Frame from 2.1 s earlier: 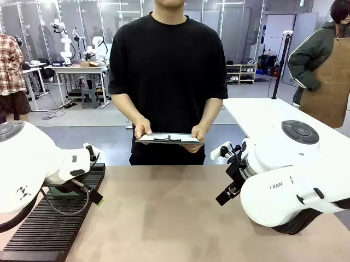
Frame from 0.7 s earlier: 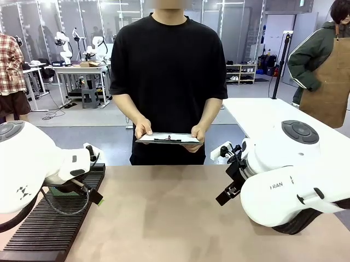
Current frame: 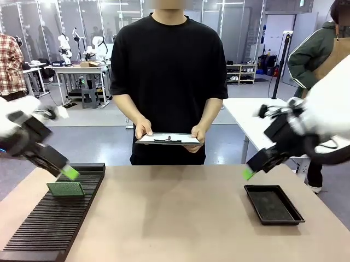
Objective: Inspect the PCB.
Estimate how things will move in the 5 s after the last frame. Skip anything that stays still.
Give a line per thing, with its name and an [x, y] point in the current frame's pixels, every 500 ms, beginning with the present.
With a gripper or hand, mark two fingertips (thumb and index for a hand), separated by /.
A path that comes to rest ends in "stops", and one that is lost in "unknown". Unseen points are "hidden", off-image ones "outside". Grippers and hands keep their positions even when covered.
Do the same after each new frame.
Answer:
gray clipboard with paper: [169, 139] [170, 139] [170, 138] [170, 137] [171, 136] [172, 135] [176, 135] [176, 133] [177, 131] [175, 127] [177, 126]
red pen: [169, 137] [170, 138] [170, 136] [170, 135] [171, 135] [173, 134] [176, 133] [177, 131] [178, 128] [175, 124] [177, 123]
hand on the left: [150, 134]/[148, 144] [151, 135]/[148, 144] [151, 133]/[149, 143] [151, 132]/[150, 142] [152, 132]/[150, 141] [154, 130]/[151, 140] [157, 130]/[154, 140] [155, 129]/[155, 139] [151, 129]/[156, 136] [150, 125]/[157, 131] [152, 124]/[161, 130]
hand on the right: [194, 135]/[184, 145] [195, 136]/[184, 146] [195, 135]/[183, 144] [195, 134]/[182, 143] [195, 133]/[183, 142] [196, 133]/[185, 141] [199, 132]/[187, 141] [200, 131]/[188, 139] [198, 128]/[186, 135] [194, 124]/[182, 130] [196, 124]/[185, 129]
robot's left gripper: [69, 173]/[56, 171] outside outside outside outside [22, 179]/[22, 159] [27, 188]/[30, 169] [25, 190]/[30, 170] [35, 189]/[47, 170] [43, 190]/[55, 172] [51, 194]/[60, 178]
robot's right gripper: [268, 171]/[250, 176] [333, 145]/[335, 130] outside stops

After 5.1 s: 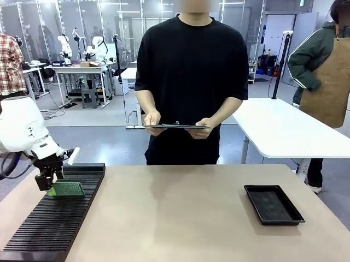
green circuit board: [66, 189] [69, 186] [69, 186] [71, 171] [81, 162] [95, 157] [101, 156] stops
gray clipboard with paper: [178, 126] [173, 129] [168, 132] [169, 133] [169, 133] [169, 133] [171, 134] [171, 135] [170, 134] [168, 133] [171, 130]
red pen: [178, 123] [173, 126] [167, 129] [169, 130] [169, 131] [169, 131] [171, 134] [171, 136] [170, 134] [169, 134] [172, 129]
hand on the left: [153, 124]/[162, 130] [149, 126]/[156, 132] [144, 128]/[149, 136] [146, 129]/[149, 138] [146, 128]/[148, 138] [145, 126]/[146, 137] [147, 126]/[144, 137] [143, 126]/[140, 138] [124, 133]/[125, 142] [105, 141]/[114, 146] [100, 145]/[110, 147]
hand on the right: [197, 124]/[185, 129] [193, 126]/[184, 133] [189, 128]/[182, 136] [189, 129]/[182, 138] [189, 129]/[182, 139] [188, 128]/[181, 139] [188, 128]/[184, 138] [187, 128]/[186, 137] [187, 127]/[187, 137] [187, 126]/[187, 136] [187, 123]/[186, 135]
robot's left gripper: [55, 193]/[61, 183] [59, 191]/[60, 188] [58, 192]/[58, 191] [58, 179]/[58, 179] [77, 172]/[77, 172] [95, 166]/[95, 166] [103, 166]/[103, 166] stops

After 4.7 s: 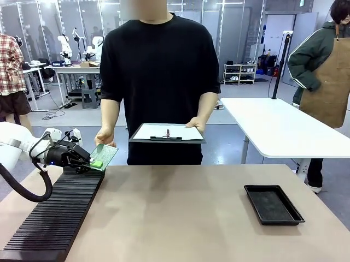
green circuit board: [102, 157] [102, 157] [102, 157] [103, 156] [113, 148] [127, 130] [156, 101] [181, 79] [190, 81] [194, 91] [192, 102]
gray clipboard with paper: [167, 133] [174, 128] [170, 131] [168, 134] [172, 140] [180, 141] [183, 139] [184, 137] [183, 137] [184, 137] [186, 136]
red pen: [168, 134] [174, 127] [170, 130] [168, 135] [172, 142] [180, 142] [182, 140] [184, 137] [183, 137] [184, 138] [186, 137]
hand on the left: [98, 144]/[111, 147] [101, 145]/[109, 147] [101, 146]/[109, 148] [103, 145]/[111, 147] [113, 138]/[118, 141] [127, 122]/[123, 126] [148, 95]/[150, 101] [167, 74]/[174, 80] [175, 76]/[184, 76] [183, 83]/[187, 86] [181, 94]/[184, 100]
hand on the right: [186, 126]/[187, 135] [188, 122]/[186, 135] [187, 124]/[186, 137] [187, 127]/[188, 140] [192, 131]/[193, 141] [198, 132]/[200, 141] [200, 130]/[202, 140] [202, 129]/[203, 139] stops
robot's left gripper: [102, 165]/[102, 166] [102, 165]/[102, 166] [102, 165]/[102, 166] [101, 161]/[102, 169] [99, 159]/[101, 171] [97, 157]/[99, 172] [97, 157]/[99, 172] [97, 157]/[99, 172] [97, 157]/[99, 172] [75, 148]/[73, 166] [25, 136]/[20, 155]

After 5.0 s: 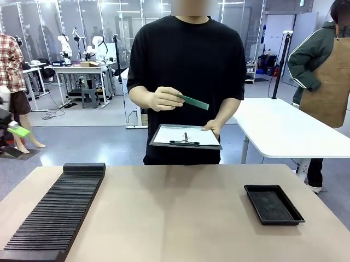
green circuit board: [192, 102] [201, 103] [223, 108] [231, 114] [228, 139] [215, 149] [215, 145] [220, 140] [221, 139] stops
gray clipboard with paper: [186, 136] [193, 136] [199, 137] [198, 138] [197, 142] [197, 143] [201, 144] [204, 142] [205, 140] stops
red pen: [186, 137] [192, 137] [199, 138] [198, 138] [197, 142] [197, 144] [202, 145] [206, 144] [207, 142] stops
hand on the left: [181, 94]/[184, 100] [189, 99]/[191, 104] [208, 104]/[210, 110] [216, 111]/[214, 117] [213, 134]/[216, 138] [205, 142]/[208, 147] [205, 138]/[205, 145] [209, 134]/[208, 142] [211, 133]/[210, 140] stops
hand on the right: [203, 129]/[206, 139] [209, 128]/[212, 138] [213, 129]/[217, 138] [212, 128]/[215, 137] [209, 130]/[213, 138] [208, 131]/[213, 139] [213, 133]/[217, 141] [214, 134]/[219, 141] [216, 132]/[220, 140] stops
robot's left gripper: [25, 136]/[20, 155] outside outside stops
robot's right gripper: outside outside outside outside outside outside [332, 148]/[347, 115] [286, 158]/[295, 124] [257, 163]/[264, 130] [237, 157]/[242, 124] [221, 149]/[223, 130]

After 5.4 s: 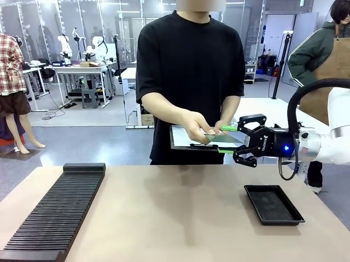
green circuit board: [224, 139] [220, 136] [223, 135] [223, 135] [224, 135] [224, 135] [224, 135] [224, 135] [239, 148] [261, 161] [271, 175]
gray clipboard with paper: [205, 138] [205, 138] [203, 138] [202, 139] [201, 141] [199, 145] [197, 148] [194, 147] [180, 145] [185, 142] [186, 136]
red pen: [206, 140] [205, 140] [203, 141] [202, 142] [201, 144] [202, 147] [199, 149] [193, 147] [177, 145] [171, 130] [170, 113]
hand on the left: [213, 133]/[211, 140] [214, 133]/[211, 140] [216, 127]/[213, 136] [216, 127]/[213, 137] [217, 128]/[213, 137] [208, 119]/[213, 139] [192, 115]/[203, 140] [186, 130]/[190, 141] [177, 143]/[181, 147] [169, 128]/[172, 133] [166, 106]/[172, 110]
hand on the right: [215, 130]/[220, 138] [215, 130]/[220, 138] [214, 129]/[219, 138] [213, 129]/[218, 138] [212, 130]/[217, 138] [209, 132]/[214, 139] [207, 134]/[212, 140] [204, 134]/[208, 141] [196, 133]/[201, 142] [203, 132]/[206, 142] [207, 130]/[205, 142]
robot's right gripper: [217, 148]/[220, 129] [217, 140]/[217, 138] [218, 139]/[218, 138] [218, 139]/[218, 138] [218, 140]/[218, 139] [218, 140]/[218, 139] [218, 140]/[218, 139] [218, 140]/[218, 139] [233, 157]/[233, 157] [266, 179]/[265, 179] [270, 191]/[270, 191]

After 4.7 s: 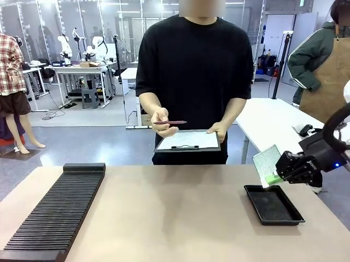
green circuit board: [270, 166] [271, 179] [270, 185] [268, 192] [266, 196] [267, 202] [271, 205] stops
gray clipboard with paper: [189, 141] [184, 134] [178, 132] [173, 129] [164, 127] [162, 128] [166, 129] [169, 130] [172, 130] [174, 130] [189, 132]
red pen: [170, 123] [170, 110] [168, 110] [167, 110] [156, 110] [149, 111] [145, 112] [146, 113] [159, 114] [168, 110] [140, 114]
hand on the left: [166, 120]/[169, 126] [166, 101]/[173, 105] [167, 103]/[172, 109] [168, 105]/[171, 113] [159, 110]/[160, 116] [152, 111]/[153, 117] [148, 113]/[149, 119] [149, 115]/[149, 121] [162, 115]/[163, 121] [171, 109]/[173, 116] [142, 113]/[141, 119]
hand on the right: [208, 132]/[210, 142] [206, 129]/[203, 141] [200, 126]/[197, 138] [195, 124]/[192, 135] [188, 122]/[185, 132] [185, 122]/[183, 133] [189, 123]/[186, 134] [191, 123]/[189, 135] [194, 124]/[192, 135] [197, 124]/[195, 135] [208, 125]/[206, 138]
robot's right gripper: [268, 184]/[268, 183] [271, 196]/[271, 195] [269, 204]/[268, 203] [267, 208]/[266, 208] [269, 212]/[260, 206] [272, 210]/[261, 204] [283, 210]/[263, 199] [299, 198]/[276, 187] stops

